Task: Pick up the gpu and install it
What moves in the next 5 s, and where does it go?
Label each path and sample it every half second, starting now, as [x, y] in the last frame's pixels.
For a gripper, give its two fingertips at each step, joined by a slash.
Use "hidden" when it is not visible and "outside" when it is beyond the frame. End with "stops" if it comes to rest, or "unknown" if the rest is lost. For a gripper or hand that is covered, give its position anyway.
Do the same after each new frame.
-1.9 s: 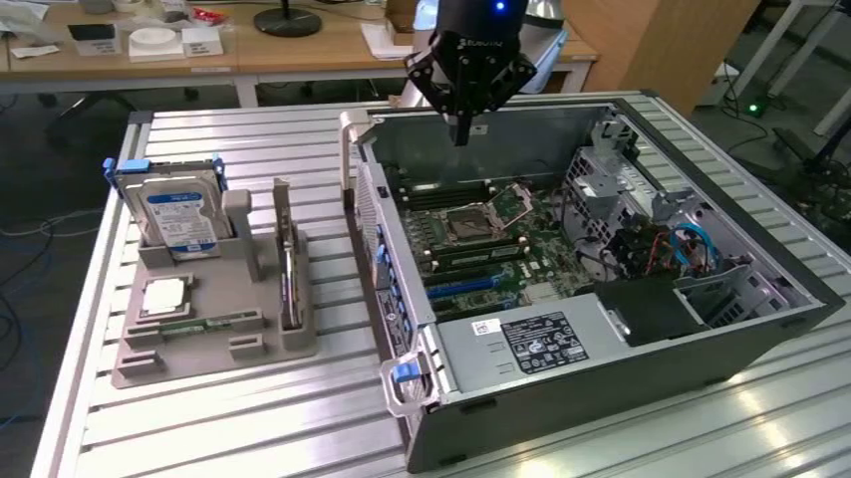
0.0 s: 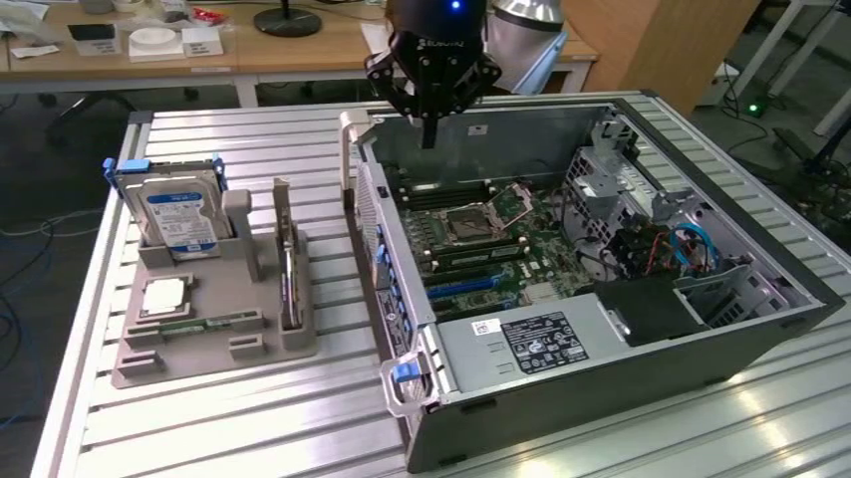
gripper: [426, 144]/[426, 144] [417, 144]/[417, 144] [410, 145]/[410, 145] [402, 146]/[402, 146] [394, 146]/[394, 147] [386, 147]/[386, 147] [379, 148]/[379, 148] [370, 149]/[369, 149] [359, 150]/[359, 150] [350, 151]/[349, 151] [340, 152]/[340, 152]

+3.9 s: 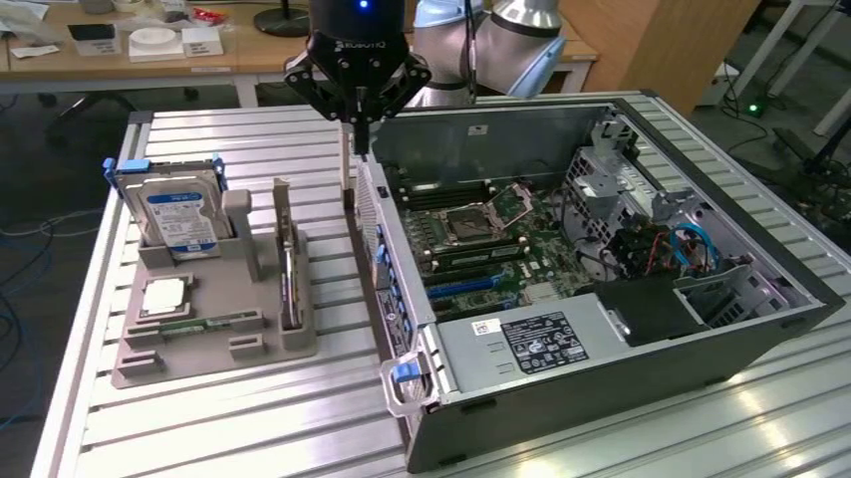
gripper: [361, 150]/[361, 150] [352, 151]/[351, 151] [342, 151]/[342, 151] [333, 152]/[332, 152] [322, 153]/[322, 153] [312, 154]/[312, 154] [303, 155]/[303, 155] [293, 157]/[292, 157] [283, 158]/[282, 158] [270, 159]/[270, 159] [270, 159]/[270, 159]

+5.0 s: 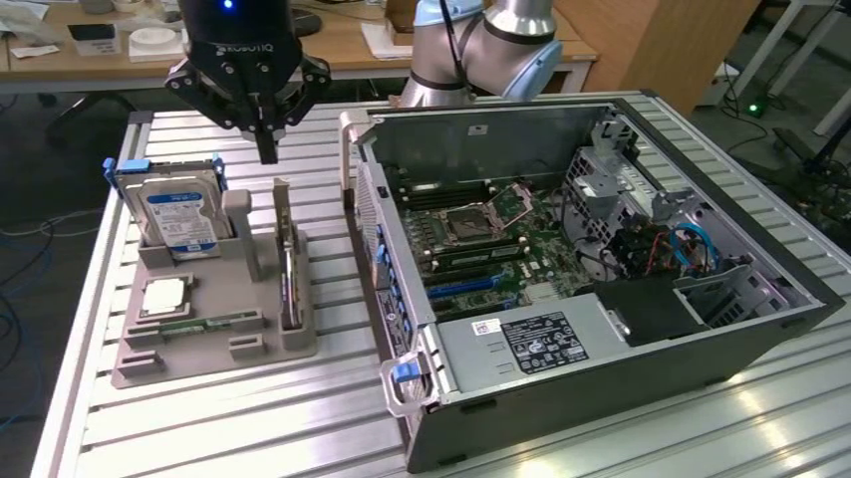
gripper: [270, 159]/[270, 159] [270, 159]/[270, 159] [271, 159]/[269, 159] [283, 158]/[256, 160] [292, 156]/[246, 159] [294, 156]/[240, 161] [294, 164]/[241, 169] [296, 172]/[243, 177] [297, 179]/[245, 184] [298, 186]/[247, 191] [299, 194]/[248, 200]

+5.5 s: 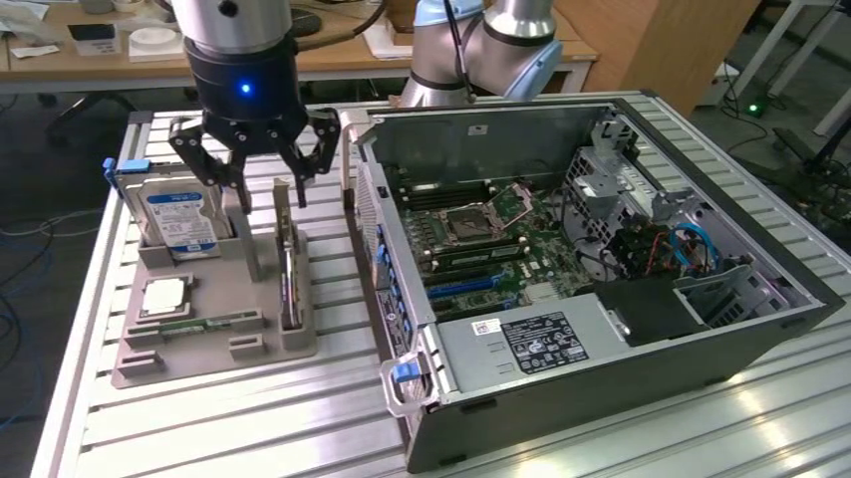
gripper: [300, 203]/[250, 208] [301, 212]/[251, 217] [302, 218]/[253, 224] [303, 225]/[254, 231] [304, 231]/[256, 237] [305, 237]/[257, 243] [306, 242]/[258, 249] [306, 247]/[260, 254] [307, 251]/[261, 258] [307, 261]/[263, 268] [308, 264]/[264, 270]

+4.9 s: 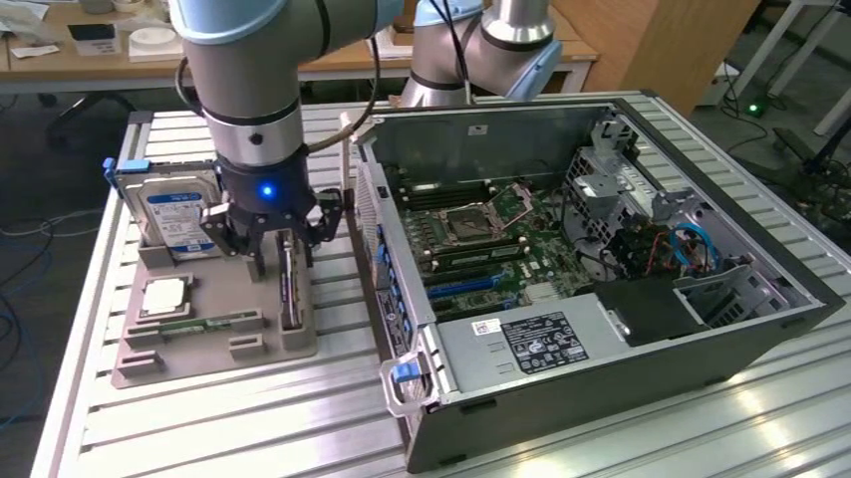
gripper: [307, 263]/[264, 269] [308, 268]/[265, 274] [309, 270]/[266, 276] [309, 271]/[266, 276] [309, 275]/[267, 280] [309, 276]/[267, 281] [310, 276]/[267, 281] [304, 278]/[274, 282] stops

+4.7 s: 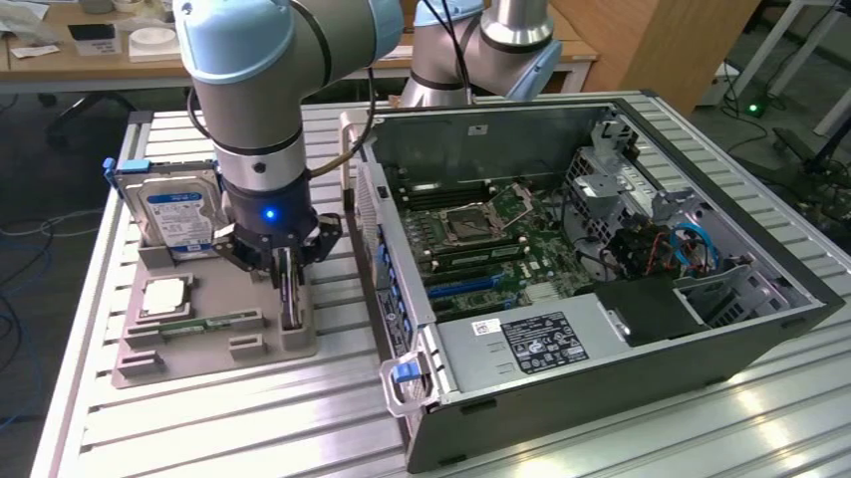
graphics card with metal bracket: [287, 272] [287, 272] [287, 272] [287, 272] [287, 271] [287, 268] [286, 264] [285, 259] [283, 254] [281, 246] [279, 238]
gripper: [301, 281]/[278, 284] [300, 281]/[278, 284] [297, 281]/[281, 284] [297, 282]/[282, 284] [298, 281]/[282, 283] [297, 277]/[281, 279] [296, 272]/[280, 275] [295, 267]/[279, 270] [294, 262]/[278, 264] [293, 256]/[276, 258] [292, 248]/[275, 250]

